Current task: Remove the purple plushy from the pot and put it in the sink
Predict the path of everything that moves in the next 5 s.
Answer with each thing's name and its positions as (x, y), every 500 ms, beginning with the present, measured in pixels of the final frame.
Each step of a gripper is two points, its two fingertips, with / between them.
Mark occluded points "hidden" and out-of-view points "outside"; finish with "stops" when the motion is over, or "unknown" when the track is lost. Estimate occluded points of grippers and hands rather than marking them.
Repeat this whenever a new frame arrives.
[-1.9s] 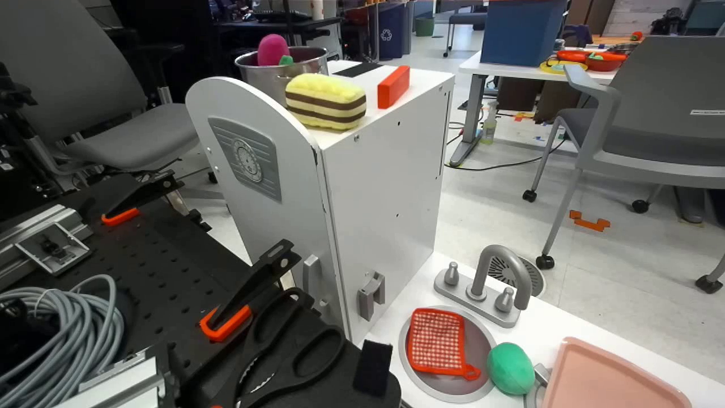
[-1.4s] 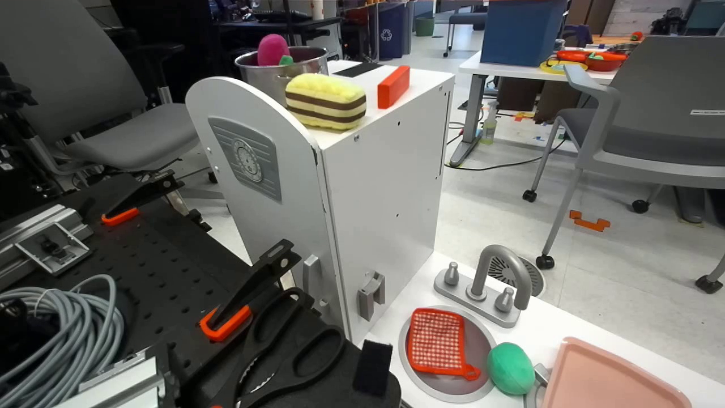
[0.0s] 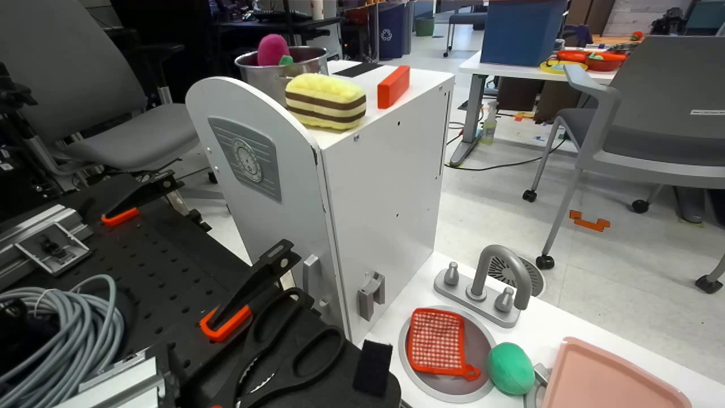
purple plush radish with green leaves: (274, 54) (274, 54) (274, 54) (274, 54) (274, 54) (274, 57) (274, 60) (273, 48) (267, 26) (263, 14) hidden
black robot gripper: outside outside (291, 20)/(256, 14) (288, 31)/(256, 23) (286, 42)/(257, 34) (279, 48)/(263, 42) (274, 49)/(269, 45) (271, 34)/(269, 31) (264, 7)/(264, 5) outside outside

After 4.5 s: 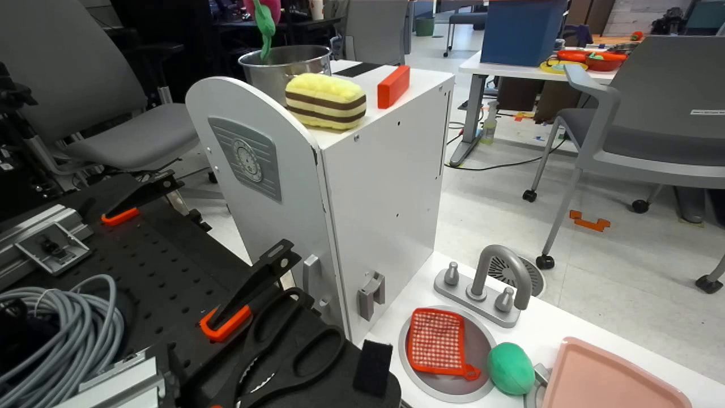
purple plush radish with green leaves: (263, 14) hidden hidden hidden hidden hidden hidden hidden (466, 342) stops
red plastic strainer basket: (438, 343) (438, 343) (438, 343) (438, 343) (438, 343) (438, 343) (438, 343) (438, 343) (444, 356) stops

